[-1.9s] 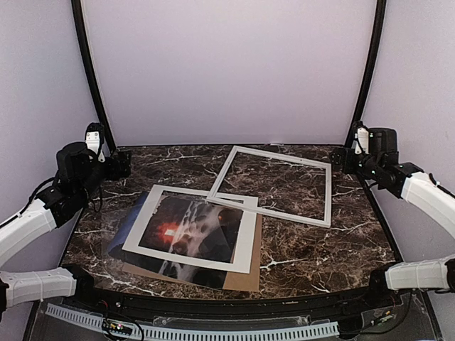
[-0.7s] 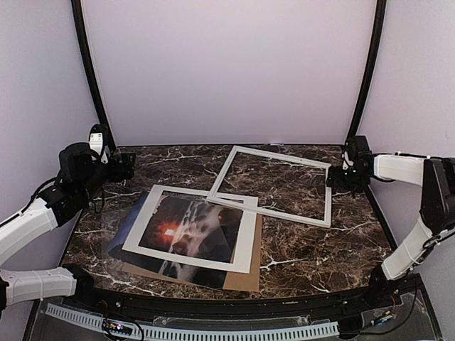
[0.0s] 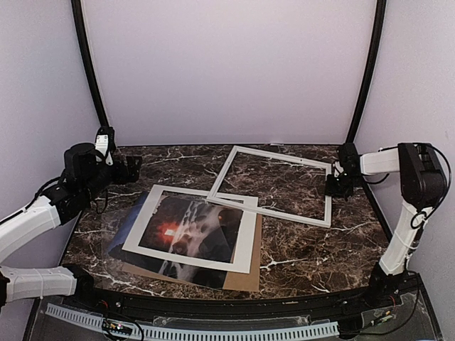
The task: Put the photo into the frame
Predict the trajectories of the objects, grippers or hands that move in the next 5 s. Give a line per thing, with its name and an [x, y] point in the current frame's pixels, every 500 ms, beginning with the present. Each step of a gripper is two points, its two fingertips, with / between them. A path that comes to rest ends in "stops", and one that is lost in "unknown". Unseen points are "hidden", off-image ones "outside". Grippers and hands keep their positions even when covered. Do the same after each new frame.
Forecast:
white picture frame: [276, 183] [279, 191] [281, 196] [289, 195] [296, 187] [301, 178] [298, 179] [294, 186] stops
white mat board: [196, 225] [196, 225] [196, 225] [196, 225] [196, 225] [196, 225] [195, 227] [190, 232] stops
robot's left gripper: [115, 159]/[141, 158] [124, 164]/[149, 165] [128, 169]/[153, 172] [128, 185]/[154, 185] [128, 192]/[154, 192] [129, 191]/[155, 192] [131, 191]/[156, 191] [131, 191]/[157, 190] [126, 197]/[151, 196] [103, 203]/[125, 192] [87, 212]/[107, 199]
robot's right gripper: [326, 193]/[335, 194] [333, 199]/[337, 199] [336, 204]/[340, 204] [339, 203]/[343, 203] [346, 198]/[351, 199] [349, 191]/[352, 193] [347, 192]/[351, 193] [343, 199]/[347, 200] [335, 191]/[347, 193] [267, 193]/[285, 192] [192, 230]/[210, 226]

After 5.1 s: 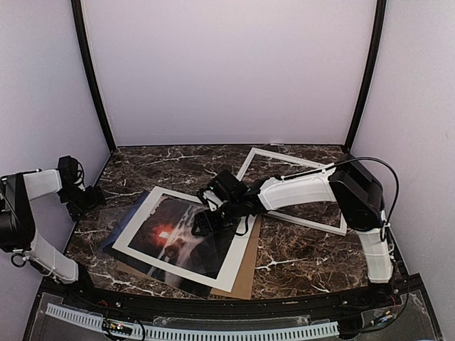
clear plastic sheet: [157, 239] [157, 239] [157, 239] [157, 239] [157, 239] [157, 239] [157, 239] [157, 239] [161, 239] [166, 240] [171, 241]
robot's left gripper: [85, 216]/[106, 203] [93, 225]/[111, 212] [97, 223]/[113, 210] [105, 221]/[118, 208] [106, 221]/[121, 209] [92, 224]/[112, 214] [94, 228]/[113, 218] [98, 225]/[116, 215] [107, 222]/[125, 213] [110, 223]/[127, 213] [113, 225]/[130, 215]
robot's right gripper: [193, 234]/[211, 230] [193, 231]/[211, 229] [194, 228]/[214, 227] [194, 226]/[214, 226] [200, 218]/[220, 220] [199, 219]/[219, 222] [195, 221]/[215, 228] [193, 219]/[212, 231] [193, 220]/[210, 232] [208, 215]/[228, 224] [213, 221]/[233, 228]

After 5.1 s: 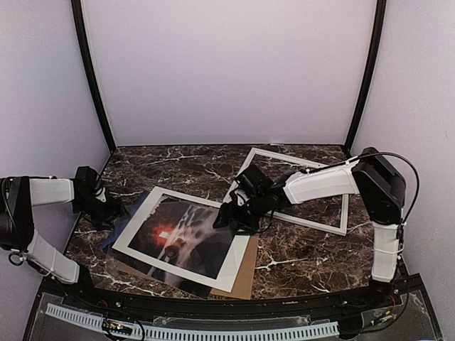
clear plastic sheet: [172, 241] [174, 241] [174, 242] [175, 241] [175, 241] [176, 241] [176, 240] [176, 240] [176, 239] [179, 232] [180, 229]
robot's left gripper: [114, 226]/[130, 215] [115, 227]/[132, 217] [109, 231]/[129, 221] [111, 233]/[130, 222] [115, 233]/[132, 220] [117, 232]/[133, 220] [117, 232]/[133, 220] [117, 232]/[134, 220] [121, 229]/[136, 218] [126, 228]/[140, 216] [128, 227]/[142, 214]
robot's right gripper: [215, 227]/[234, 234] [217, 231]/[236, 239] [215, 233]/[233, 243] [214, 233]/[233, 243] [212, 234]/[229, 246] [213, 234]/[231, 244] [222, 233]/[242, 240] [223, 231]/[243, 237] [220, 231]/[240, 237] stops

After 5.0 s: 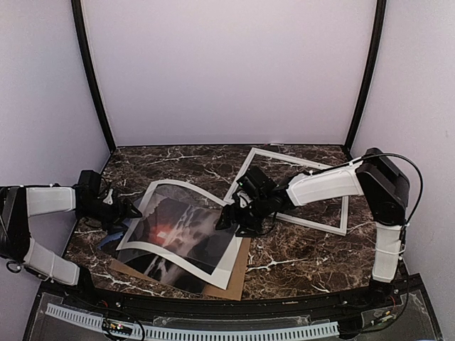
clear plastic sheet: [180, 229] [180, 229] [178, 226] [175, 225] [173, 224] [171, 224] [169, 228] [169, 230] stops
robot's left gripper: [128, 228]/[142, 215] [127, 226]/[142, 213] [124, 221]/[140, 208] [121, 216]/[137, 203] [118, 211]/[133, 198] [117, 209]/[131, 194] [115, 207]/[129, 191] [118, 209]/[130, 193] [123, 220]/[132, 209] [127, 215]/[128, 214] [123, 212]/[123, 212]

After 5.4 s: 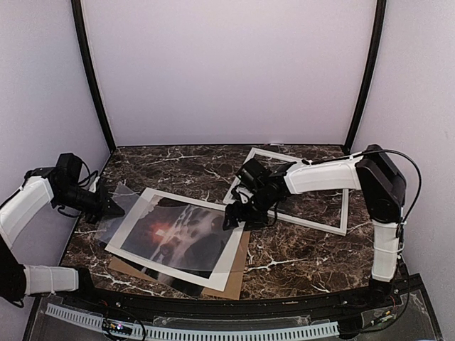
white picture frame: [293, 188] [293, 188] [293, 188] [293, 188] [293, 188] [293, 188] [294, 188] [295, 187] [285, 187] [274, 187] [265, 186]
clear plastic sheet: [168, 231] [161, 215] [151, 195] [145, 172] [151, 140] [157, 115] [159, 114] [163, 116] [176, 117] [188, 118] [206, 120]
white mat board: [180, 234] [180, 234] [180, 234] [180, 234] [180, 234] [180, 234] [180, 234] [179, 235] [175, 239] [171, 243] [167, 246]
sunset landscape photo: [171, 237] [171, 237] [171, 237] [171, 237] [171, 237] [171, 237] [171, 237] [171, 238] [166, 242] [162, 246] [158, 249]
brown backing board: [186, 243] [186, 243] [186, 243] [186, 243] [186, 243] [186, 243] [186, 243] [186, 243] [183, 246] [180, 249] [178, 251]
robot's left gripper: [124, 213]/[124, 213] [120, 215]/[120, 214] [120, 188]/[120, 188] [122, 142]/[122, 142] [122, 93]/[122, 93] [135, 87]/[135, 87] [143, 88]/[143, 88] [143, 89]/[143, 88] [144, 88]/[144, 88] [153, 84]/[153, 84] [198, 98]/[198, 97]
robot's right gripper: [225, 228]/[246, 229] [231, 212]/[252, 213] [231, 207]/[252, 206] [237, 169]/[257, 165] [325, 174]/[345, 180] [341, 189]/[356, 195] [343, 196]/[351, 199] [347, 196]/[351, 198] [343, 195]/[346, 197] [327, 188]/[331, 190] [315, 183]/[324, 185]

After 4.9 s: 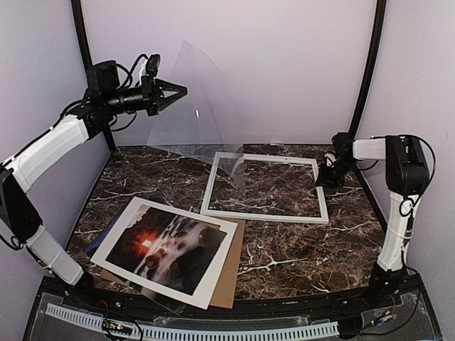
clear plastic sheet: [199, 119] [252, 127] [284, 145] [275, 182] [271, 184] stops
robot's left gripper: [186, 92]/[186, 92] [244, 102]/[244, 102] [269, 119]/[269, 119] [249, 166]/[249, 166] [243, 172]/[243, 171] [239, 172]/[239, 172] [239, 169]/[240, 169] stops
robot's right gripper: [316, 184]/[323, 186] [329, 163]/[340, 169] [352, 164]/[363, 171] [350, 169]/[361, 175] [336, 173]/[347, 179] [325, 177]/[337, 182] [323, 177]/[335, 183] stops

